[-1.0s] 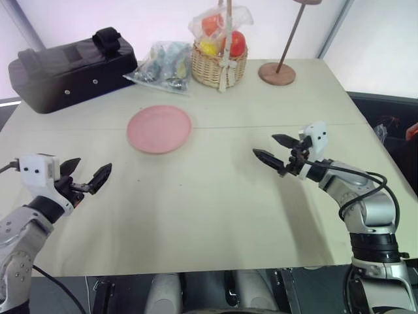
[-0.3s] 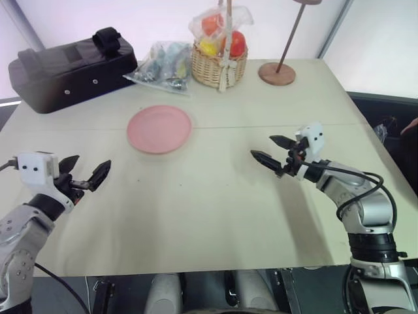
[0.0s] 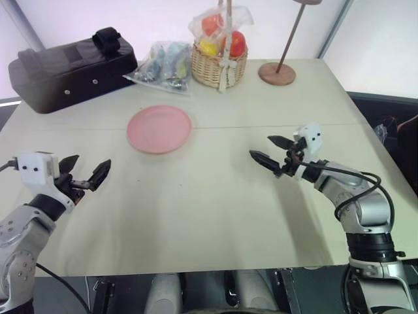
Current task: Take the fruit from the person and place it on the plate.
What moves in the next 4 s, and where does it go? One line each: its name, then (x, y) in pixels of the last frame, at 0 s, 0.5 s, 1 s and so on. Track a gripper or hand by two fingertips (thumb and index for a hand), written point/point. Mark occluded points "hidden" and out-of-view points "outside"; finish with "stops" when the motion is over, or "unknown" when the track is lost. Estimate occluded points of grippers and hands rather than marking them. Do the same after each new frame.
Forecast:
orange fruit: hidden (357, 88) (143, 78) (138, 84) (134, 88) (130, 90) (125, 91) (148, 111) (147, 128)
left gripper: (79, 155)/(110, 159) (80, 153)/(112, 158) (82, 153)/(114, 158) (86, 148)/(117, 154) (106, 95)/(137, 108) (111, 92)/(140, 102) (114, 88)/(142, 96) (138, 109)/(161, 113) (135, 103)/(159, 111)
right gripper: (267, 137)/(249, 150) (266, 137)/(248, 151) (266, 135)/(248, 148) (251, 120)/(238, 143) (248, 116)/(233, 139) (249, 117)/(233, 139) stops
person's hand: outside (363, 78)/(340, 94) (138, 61)/(138, 76) (131, 65)/(136, 78) (125, 68)/(133, 81) (128, 65)/(134, 80) (133, 60)/(135, 78) (364, 118)/(363, 114) (378, 128)/(377, 124)

